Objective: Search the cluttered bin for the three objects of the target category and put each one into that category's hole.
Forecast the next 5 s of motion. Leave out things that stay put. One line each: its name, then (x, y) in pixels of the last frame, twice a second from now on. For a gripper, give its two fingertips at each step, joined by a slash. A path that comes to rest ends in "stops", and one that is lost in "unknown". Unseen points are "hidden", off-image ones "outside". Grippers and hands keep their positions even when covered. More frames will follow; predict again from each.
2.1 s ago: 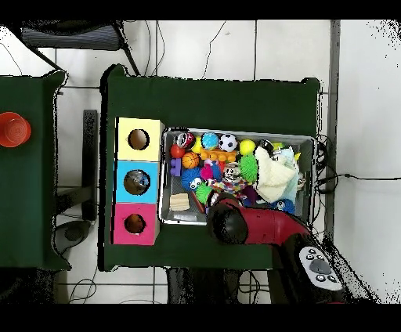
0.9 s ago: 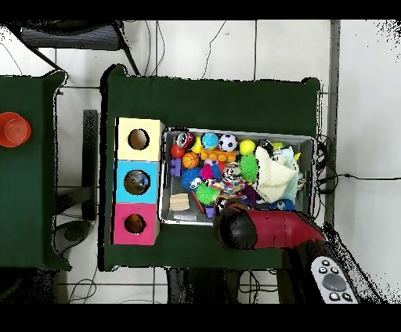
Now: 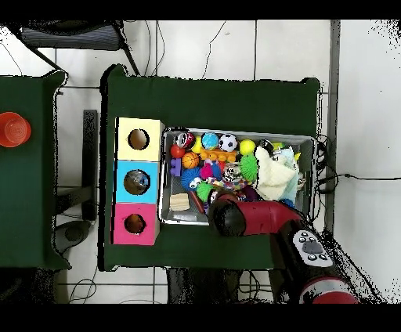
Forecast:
green spiky ball: (207, 192) (210, 190) (210, 190) (209, 193) (208, 193) (206, 194) (200, 196) (198, 196) (200, 196) (204, 197) (204, 197)
gripper: (219, 192)/(230, 194) (223, 185)/(235, 187) (233, 181)/(233, 181) (227, 186)/(227, 186) (227, 187)/(227, 187) (224, 190)/(224, 190) (212, 205)/(212, 205) (204, 210)/(204, 210) (201, 210)/(201, 210) (197, 212)/(197, 212) (203, 206)/(203, 206)

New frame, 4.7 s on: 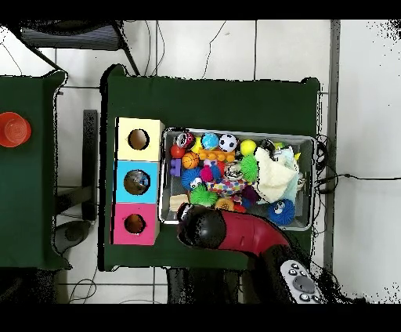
polka-dot cloth: (226, 187) (226, 188) (226, 188) (226, 188) (226, 188) (226, 188) (226, 188) (225, 189) (227, 191) (229, 194) (231, 195)
shiny silver ball: (233, 171) (233, 171) (233, 171) (233, 171) (233, 171) (233, 171) (233, 172) (232, 173) (229, 176) (225, 184) (218, 198)
gripper: (196, 213)/(196, 213) (207, 203)/(207, 203) (227, 178)/(227, 178) (244, 158)/(244, 158) (251, 150)/(251, 150) (253, 140)/(253, 140) (250, 145)/(250, 145) (248, 148)/(248, 148) (238, 156)/(238, 156) (232, 177)/(232, 177) (228, 188)/(228, 188)

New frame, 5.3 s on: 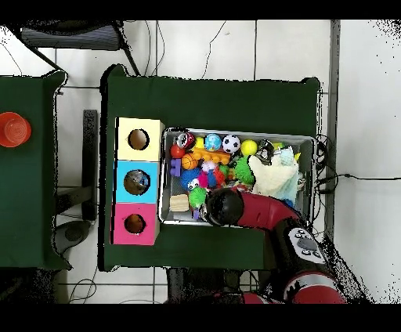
gripper: (222, 201)/(222, 201) (220, 209)/(220, 209) (229, 196)/(229, 196) (238, 175)/(238, 175) (231, 158)/(242, 164) (228, 159)/(239, 165) (227, 164)/(237, 168) (227, 166)/(238, 170) (227, 167)/(238, 169) (235, 170)/(236, 170) (241, 169)/(241, 169)

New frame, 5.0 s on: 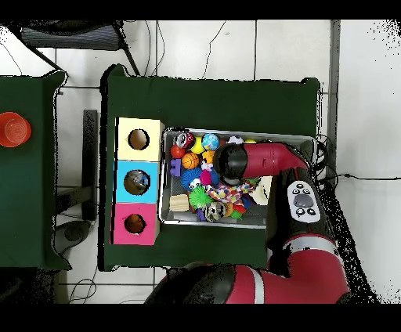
polka-dot cloth: (230, 192) (228, 193) (227, 192) (227, 191) (228, 190) (228, 191) (228, 192) (226, 195) (227, 196) (228, 197) (233, 199)
cream cloth: (271, 179) (273, 179) (276, 179) (279, 177) (279, 176) (279, 175) (278, 175) (276, 175) (276, 175) (279, 174) (282, 174)
gripper: (241, 169)/(241, 169) (251, 174)/(251, 174) (260, 182)/(260, 182) (258, 189)/(258, 189) (247, 191)/(259, 196) (240, 184)/(251, 189) (231, 181)/(242, 185) (224, 185)/(234, 188) (229, 188)/(229, 188) (232, 193)/(232, 193) (255, 198)/(255, 198)

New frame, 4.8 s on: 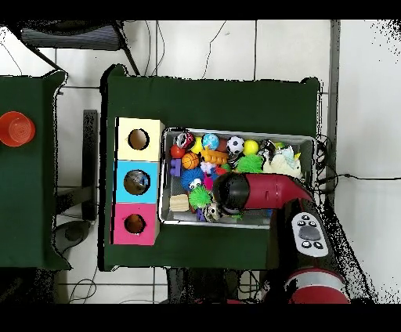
polka-dot cloth: (231, 198) (235, 201) (238, 203) (239, 203) (241, 205) (247, 205) (254, 198) (252, 198) stops
green spiky ball: (250, 166) (251, 169) (249, 174) (245, 178) (245, 178) (246, 178) (245, 179) (242, 179) stops
gripper: (243, 195)/(243, 195) (263, 202)/(263, 202) (267, 214)/(267, 214) (263, 219)/(266, 220) (262, 208)/(272, 212) (263, 202)/(274, 207) (259, 188)/(270, 193) (247, 177)/(258, 182) (237, 181)/(247, 185) (242, 185)/(242, 185) (245, 185)/(245, 185)

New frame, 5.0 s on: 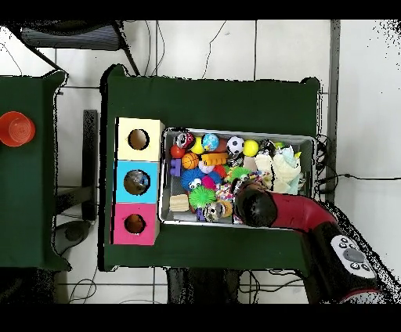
polka-dot cloth: (250, 199) (255, 207) (260, 214) (263, 217) (265, 218) (263, 219) (271, 232) (268, 232) (265, 233) (265, 235) (267, 236)
green spiky ball: (239, 179) (246, 186) (252, 194) (254, 198) (255, 199) (248, 190) stops
cream cloth: (280, 173) (279, 175) (278, 178) stops
gripper: (244, 185)/(244, 185) (253, 193)/(253, 193) (259, 205)/(259, 205) (265, 209)/(265, 209) (261, 208)/(271, 213) (267, 210)/(278, 215) (285, 217)/(296, 224) (281, 207)/(292, 214) (260, 192)/(270, 199) (245, 184)/(255, 190) (229, 178)/(239, 183)

